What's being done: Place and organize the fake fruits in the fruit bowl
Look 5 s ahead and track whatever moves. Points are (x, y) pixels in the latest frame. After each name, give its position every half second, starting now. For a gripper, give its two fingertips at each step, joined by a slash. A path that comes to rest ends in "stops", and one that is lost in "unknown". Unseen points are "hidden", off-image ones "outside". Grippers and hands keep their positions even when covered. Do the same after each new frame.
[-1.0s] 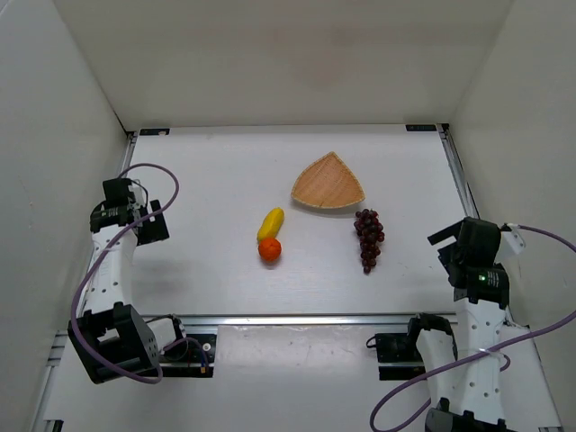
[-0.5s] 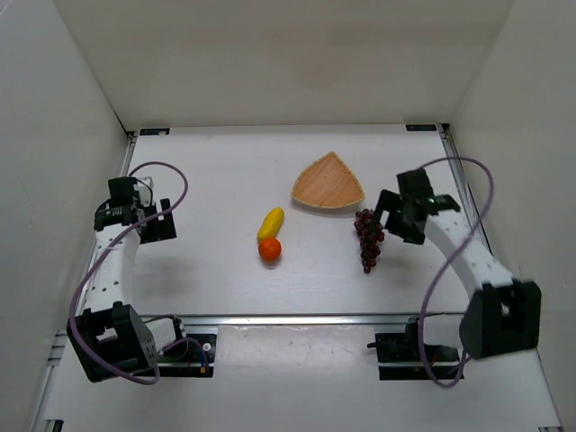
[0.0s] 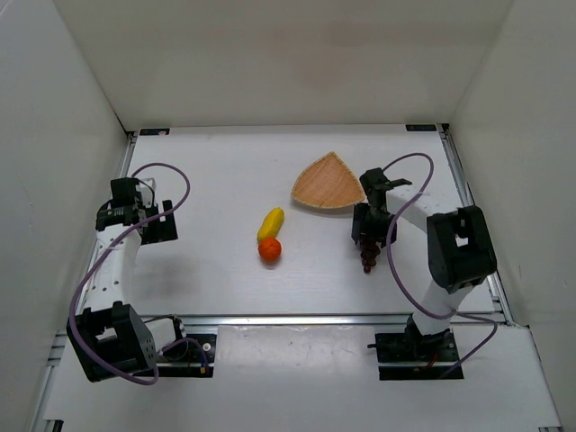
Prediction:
dark red grape bunch: (369, 239) (380, 200) (347, 165) (328, 182) (328, 182) (328, 182) hidden (328, 182) stops
round orange fruit: (269, 249) (269, 249) (269, 249) (269, 249) (269, 249) (269, 249) (292, 214) (356, 175) (356, 182) stops
yellow mango: (270, 224) (270, 224) (270, 224) (270, 224) hidden hidden (269, 225) (269, 225) (269, 225) (268, 223) (282, 192)
robot's left gripper: (142, 242)/(173, 237) (144, 244)/(174, 239) (145, 245)/(176, 240) (155, 244)/(184, 242) (155, 244)/(184, 242) (155, 244)/(184, 242) (159, 243)/(188, 242) (225, 207)/(250, 219) (255, 221)/(276, 237) (257, 226)/(271, 236) (263, 215)/(275, 224)
robot's right gripper: (357, 243)/(380, 246) (375, 212)/(386, 214) (346, 165)/(356, 165) (330, 175)/(358, 171) (264, 254)/(285, 235) (268, 257)/(282, 246) (269, 248)/(285, 238) (349, 180)/(368, 181) (348, 188)/(368, 188) (344, 183)/(370, 182) (362, 186)/(390, 189)

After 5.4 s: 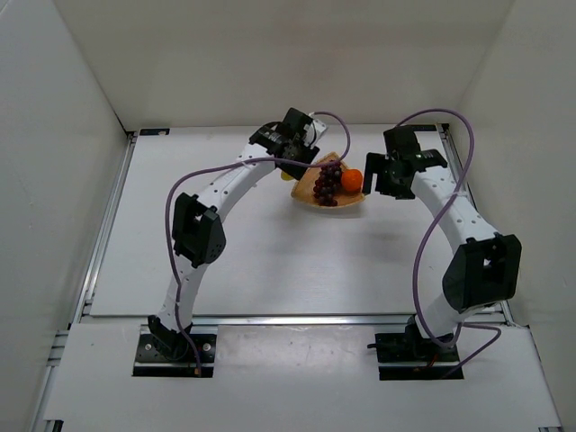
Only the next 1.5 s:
yellow mango: (294, 166) (304, 180) stops
robot's left gripper: (287, 167)/(300, 176) (292, 178)/(312, 193) (283, 150)/(308, 165) (134, 198)/(165, 195)
robot's right gripper: (367, 192)/(395, 196) (381, 194)/(409, 201) (390, 193)/(419, 204) (410, 216)/(440, 233)

